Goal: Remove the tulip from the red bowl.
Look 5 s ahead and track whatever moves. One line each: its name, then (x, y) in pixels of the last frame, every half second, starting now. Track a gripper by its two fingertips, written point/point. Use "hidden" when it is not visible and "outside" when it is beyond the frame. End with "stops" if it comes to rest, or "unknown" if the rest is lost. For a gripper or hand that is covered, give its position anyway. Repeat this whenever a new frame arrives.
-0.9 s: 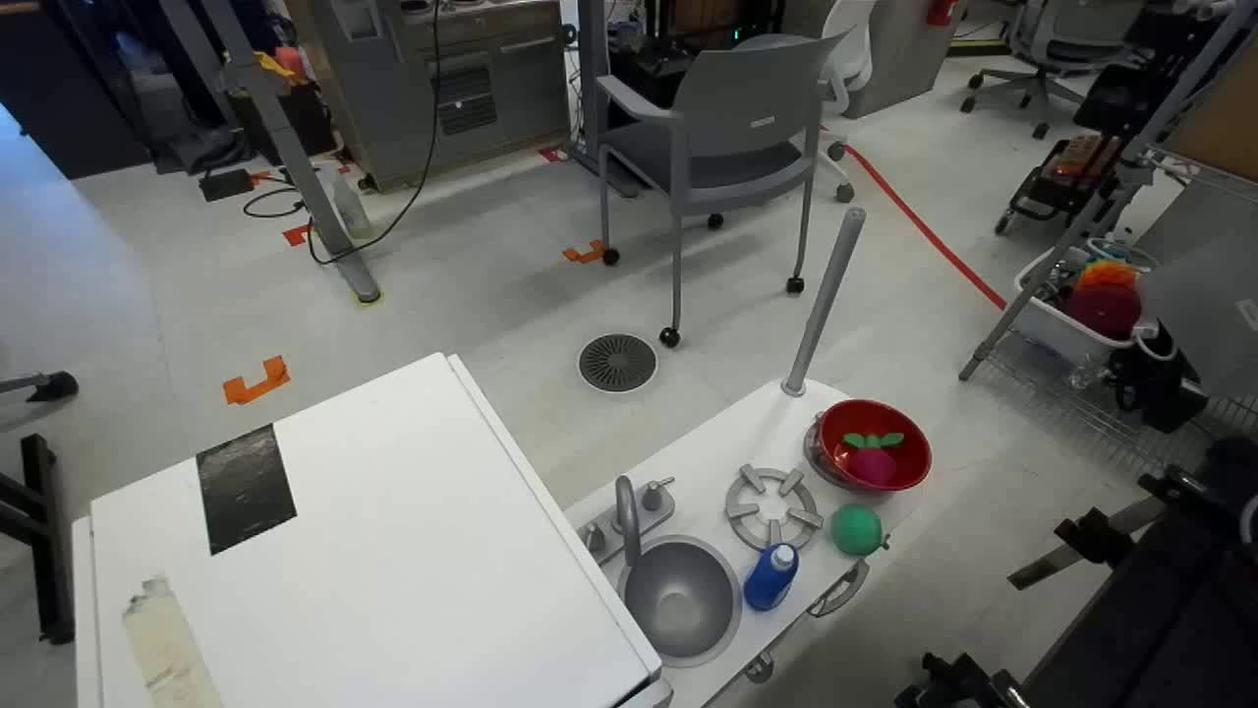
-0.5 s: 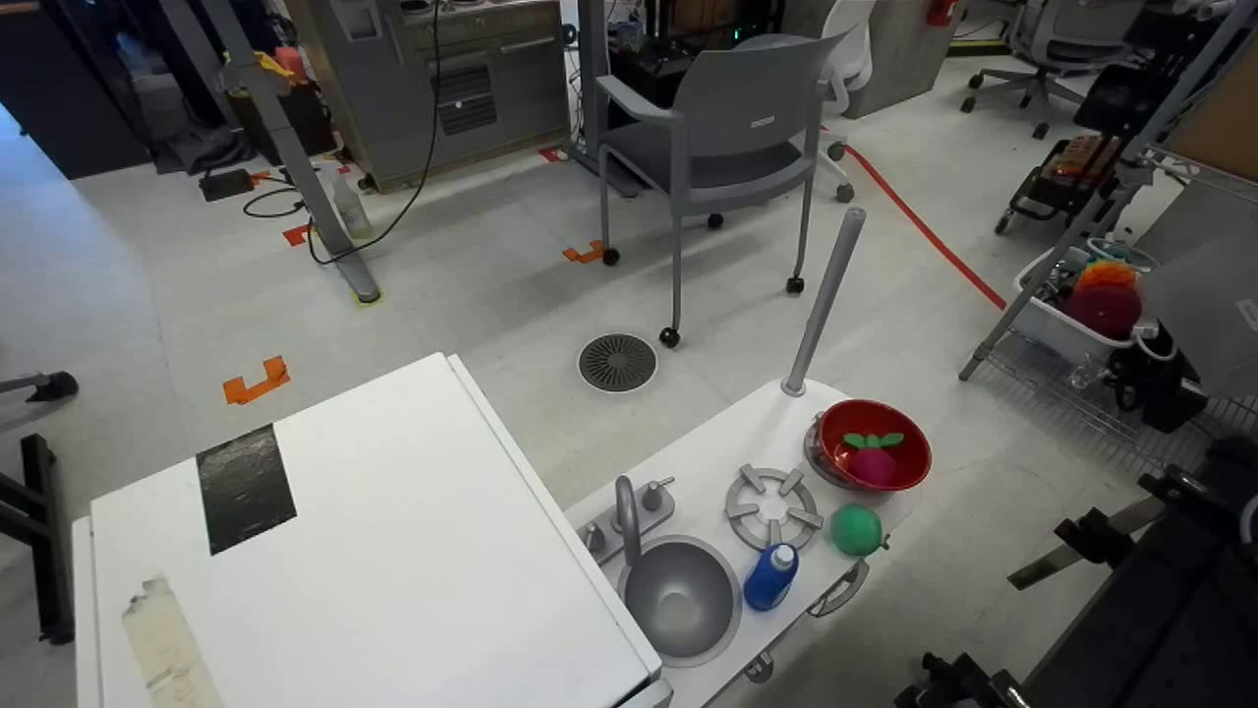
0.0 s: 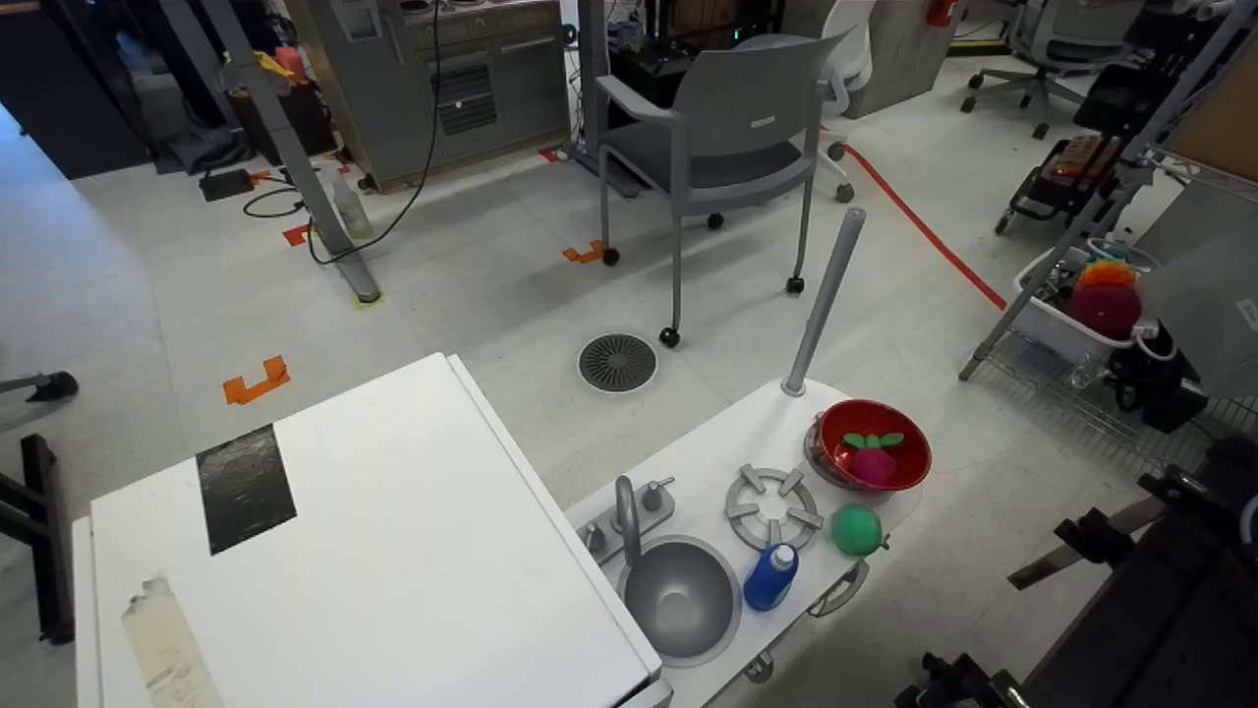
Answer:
magenta plush tulip with green leaves: (873, 460) (873, 460) (873, 460) (873, 460) (873, 460) (873, 460) (873, 460) (873, 460) (880, 459) (861, 456) (833, 452)
gripper: outside outside (1177, 146)/(1082, 191) (1056, 277)/(968, 309) (1001, 366)/(924, 388) (933, 416)/(864, 431) (917, 431)/(852, 441) (915, 453)/(853, 459) (906, 458)/(863, 461) (873, 437)/(862, 438) (855, 408)/(847, 409)

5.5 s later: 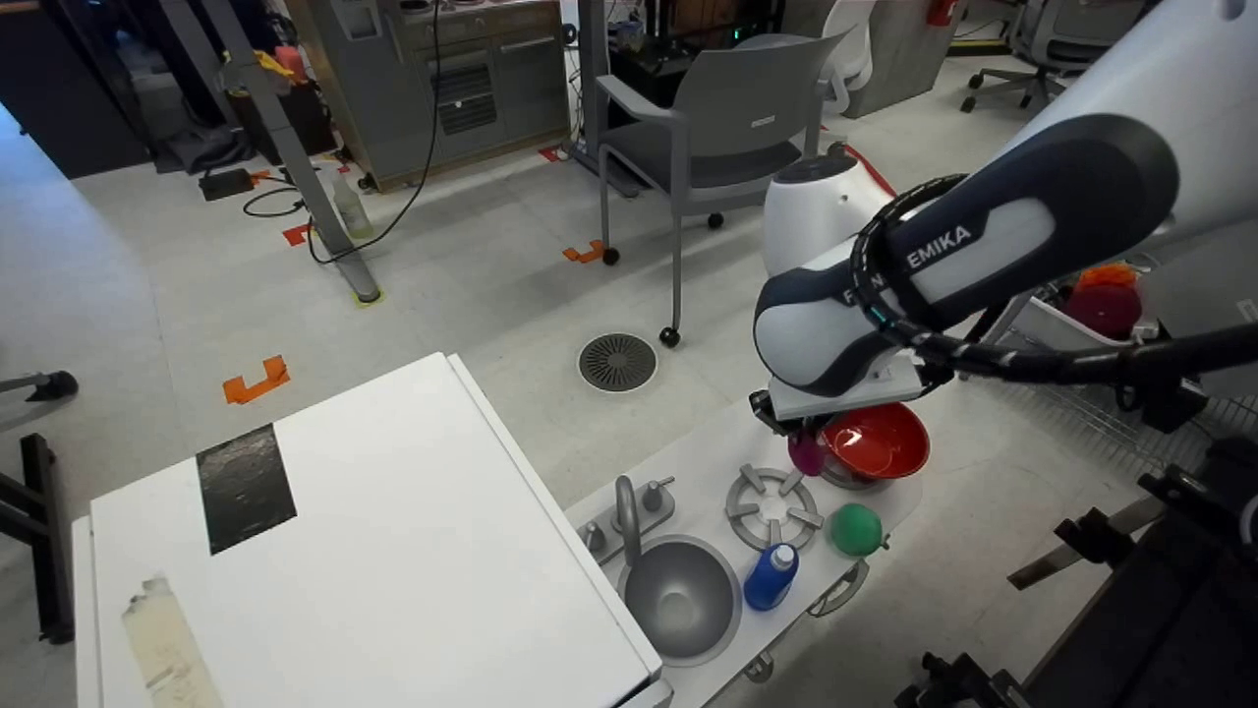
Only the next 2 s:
magenta plush tulip with green leaves: (806, 448) (797, 482) (786, 500) stops
gripper: (809, 442)/(800, 444) (805, 501)/(797, 503) (787, 492)/(779, 494) (799, 485)/(781, 490) (809, 474)/(758, 489)

